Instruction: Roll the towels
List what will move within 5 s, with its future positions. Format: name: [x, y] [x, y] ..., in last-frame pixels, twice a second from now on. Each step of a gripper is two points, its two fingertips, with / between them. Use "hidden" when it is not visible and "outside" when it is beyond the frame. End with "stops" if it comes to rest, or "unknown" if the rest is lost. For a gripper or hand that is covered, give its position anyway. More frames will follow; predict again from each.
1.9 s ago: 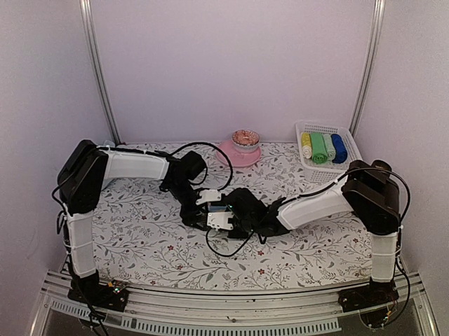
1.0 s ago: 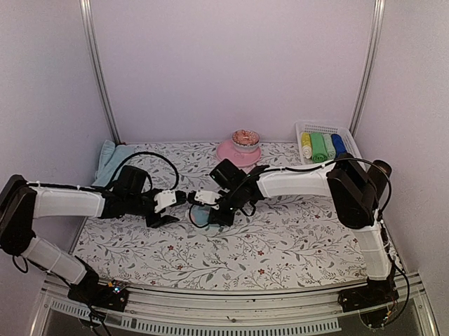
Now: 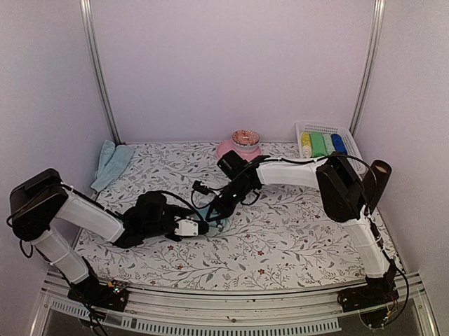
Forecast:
small patterned blue towel: [211, 217] [212, 217] [212, 218] [213, 216] [214, 214] [214, 214] [222, 209] [265, 171] [305, 140] [320, 151] [318, 156]
robot's left gripper: [196, 212]/[196, 225] [197, 216]/[197, 222] [199, 217]/[199, 220] [202, 214]/[202, 218] [204, 214]/[203, 217] [205, 213]/[204, 217] [198, 190]/[197, 216] [162, 186]/[170, 214] [155, 201]/[164, 227] stops
robot's right gripper: [208, 222]/[209, 220] [206, 224]/[209, 220] [205, 223]/[212, 213] [210, 213]/[221, 202] [214, 214]/[224, 205] [215, 214]/[219, 211] [220, 212]/[220, 211] [253, 176]/[254, 175] [315, 138]/[317, 138] [322, 156]/[324, 157] [319, 159]/[320, 160]

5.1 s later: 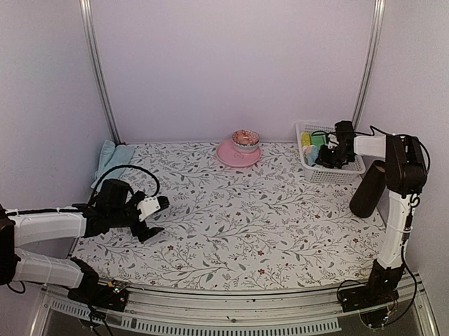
robot's right gripper: [317, 161]/[318, 162] [311, 165]/[316, 167] [311, 164]/[322, 167] [311, 162]/[327, 165] [314, 157]/[332, 159] [310, 149]/[316, 149] [306, 160]/[311, 160] [309, 163]/[315, 163] [313, 164]/[321, 164] [312, 165]/[322, 162] [312, 164]/[323, 159]

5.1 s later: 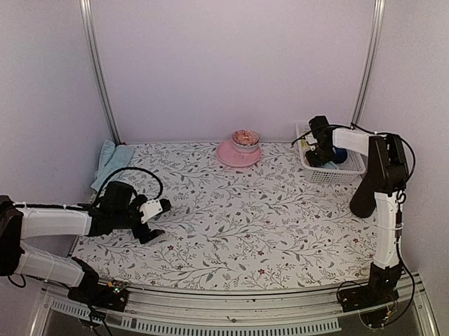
robot's left gripper: [154, 207]/[163, 232] [153, 208]/[163, 233] [153, 208]/[163, 233] [153, 208]/[163, 233] [153, 208]/[163, 233] [153, 208]/[163, 233] [153, 208]/[163, 233] [141, 191]/[155, 213] [109, 141]/[128, 150] [103, 162]/[120, 169] [113, 170]/[113, 170]
robot's right gripper: [312, 165]/[323, 160] [314, 170]/[320, 167] [315, 168]/[317, 167] [309, 167]/[311, 167] [307, 165]/[311, 166] [305, 159]/[320, 159] [305, 161]/[316, 156] [305, 161]/[324, 154] [271, 149]/[296, 136] [263, 177]/[286, 164] [258, 183]/[282, 168]

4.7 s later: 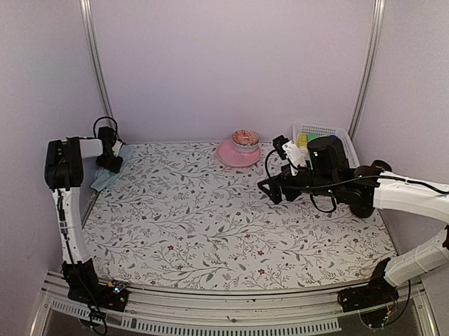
large light blue towel: [112, 167] [116, 175] [191, 224] [194, 227] [194, 227] [194, 226] [194, 226] [194, 226] [239, 213] [252, 206] [262, 204]
robot's left gripper: [106, 165]/[116, 169] [117, 174]/[117, 174] [176, 214]/[179, 232] [165, 199]/[171, 222] [163, 200]/[170, 224] [160, 198]/[168, 221] [160, 199]/[168, 222] [160, 199]/[168, 222] [173, 189]/[178, 214] [194, 202]/[194, 226] [194, 208]/[196, 230]
robot's right gripper: [258, 185]/[281, 170] [258, 181]/[282, 166] [249, 192]/[273, 173] [226, 211]/[244, 187] [212, 258]/[217, 229] [212, 249]/[215, 230] [209, 243]/[211, 230] [212, 230]/[212, 229] [275, 146]/[275, 145] [304, 160]/[305, 159] [329, 153]/[330, 153]

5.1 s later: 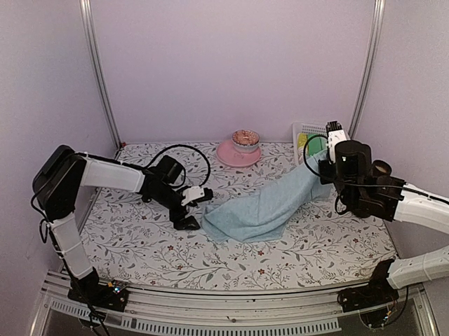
large light blue towel: [265, 204] [264, 203] [259, 203] [240, 204] [237, 208] [233, 211] stops
robot's left gripper: [196, 206]/[199, 228] [210, 204]/[211, 220] [199, 191]/[199, 191] [167, 201]/[168, 222] [176, 196]/[179, 216] [205, 187]/[207, 199] [209, 198]/[209, 203] [203, 194]/[204, 200] [202, 200]/[202, 205] stops
robot's right gripper: [329, 153]/[330, 152] [324, 155]/[325, 155] [325, 155]/[326, 155] [312, 159]/[313, 159] [307, 169]/[308, 169] [304, 175]/[305, 175] [301, 177]/[302, 177] stops

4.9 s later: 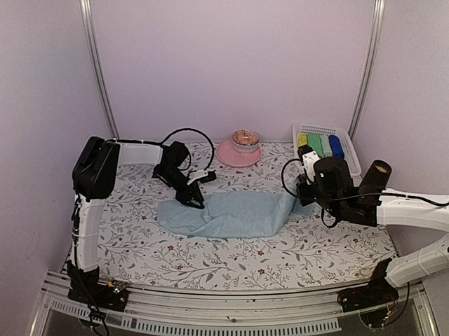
large light blue towel: [232, 213] [232, 214] [235, 207] [237, 209] [236, 209] [236, 210] [236, 210] [237, 211] [237, 211] [224, 197] [203, 177]
robot's left gripper: [202, 202]/[202, 208] [204, 206]/[204, 207] [193, 185]/[193, 186] [182, 210]/[184, 225] [194, 168]/[198, 190] [199, 181]/[200, 197] [194, 187]/[195, 201] [198, 194]/[198, 205] [199, 201]/[199, 202] [174, 168]/[174, 168] [111, 130]/[111, 130]
robot's right gripper: [300, 177]/[300, 177] [299, 178]/[300, 177] [299, 178]/[300, 177] [298, 178]/[299, 178] [296, 181]/[297, 180] [295, 181]/[296, 181] [295, 181]/[296, 181] [294, 182]/[295, 181] [294, 182]/[295, 182] [294, 179]/[295, 179] [302, 151]/[302, 150]

